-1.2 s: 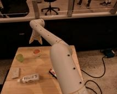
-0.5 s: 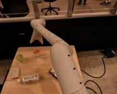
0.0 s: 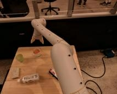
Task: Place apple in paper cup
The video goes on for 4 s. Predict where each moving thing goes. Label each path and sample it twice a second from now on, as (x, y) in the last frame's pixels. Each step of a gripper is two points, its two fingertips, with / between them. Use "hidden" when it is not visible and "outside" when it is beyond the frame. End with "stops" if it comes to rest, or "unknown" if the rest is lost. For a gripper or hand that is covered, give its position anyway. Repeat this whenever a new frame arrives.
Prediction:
robot gripper: (31, 43)/(43, 44) (32, 43)/(44, 44) (32, 43)/(45, 43) (33, 42)/(45, 43) (34, 42)/(46, 43) (34, 42)/(46, 43) stops

